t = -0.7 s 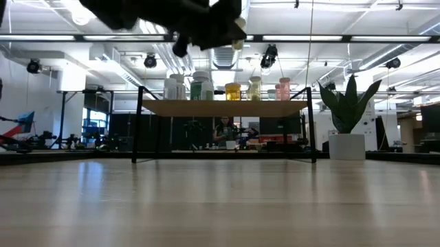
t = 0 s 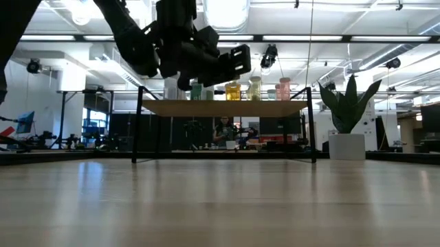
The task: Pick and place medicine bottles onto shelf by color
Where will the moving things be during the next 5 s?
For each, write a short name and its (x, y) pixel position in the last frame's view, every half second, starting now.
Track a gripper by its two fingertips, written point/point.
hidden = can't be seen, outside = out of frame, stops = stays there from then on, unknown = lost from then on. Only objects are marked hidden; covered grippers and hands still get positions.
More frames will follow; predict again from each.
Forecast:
yellow medicine bottle: (234, 69) (234, 77) (234, 85) (234, 89) stops
robot's left gripper: (228, 80)/(234, 79) (232, 88)/(238, 87) (228, 96)/(236, 95) (225, 94)/(236, 94) (225, 74)/(236, 73) outside outside (91, 10)/(91, 10) (82, 15)/(82, 15) (97, 29)/(97, 29) (111, 47)/(111, 47)
robot's right gripper: outside outside outside outside outside outside (355, 0)/(342, 15) (353, 27)/(352, 28) (365, 37)/(365, 37) (367, 43)/(367, 43) (366, 55)/(366, 55)

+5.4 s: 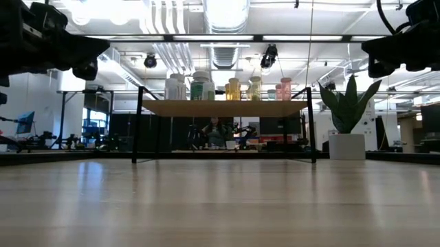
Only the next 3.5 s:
robot's right gripper: (361, 63)/(361, 63) (349, 72)/(349, 72) stops

